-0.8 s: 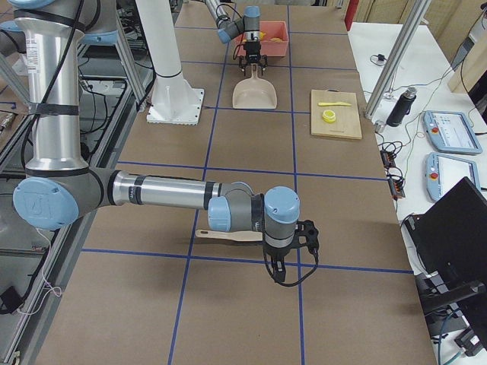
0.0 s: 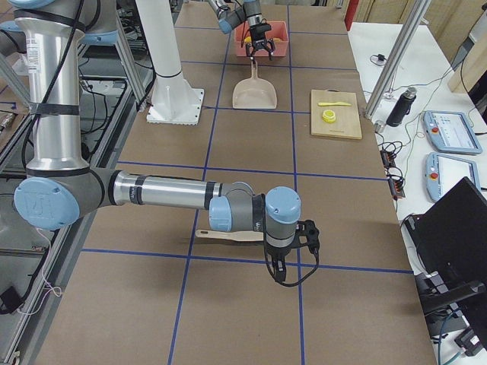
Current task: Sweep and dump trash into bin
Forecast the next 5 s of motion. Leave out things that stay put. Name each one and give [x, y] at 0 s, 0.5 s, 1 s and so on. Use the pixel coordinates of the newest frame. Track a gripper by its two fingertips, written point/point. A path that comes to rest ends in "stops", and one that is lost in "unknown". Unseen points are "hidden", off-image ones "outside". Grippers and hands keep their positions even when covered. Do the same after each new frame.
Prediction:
robot's left gripper: [265, 66]/[251, 70] [280, 54]/[268, 60] [285, 32]/[277, 38] [275, 17]/[272, 23] [259, 1]/[258, 8] outside outside outside/[254, 2] outside/[255, 5] stops
robot's right gripper: [274, 249]/[278, 276] [273, 250]/[277, 277] [274, 245]/[278, 272] [274, 229]/[276, 256] [267, 219]/[271, 244] [262, 223]/[265, 248] [264, 224]/[267, 250] [267, 230]/[269, 256] [269, 229]/[272, 255] stops

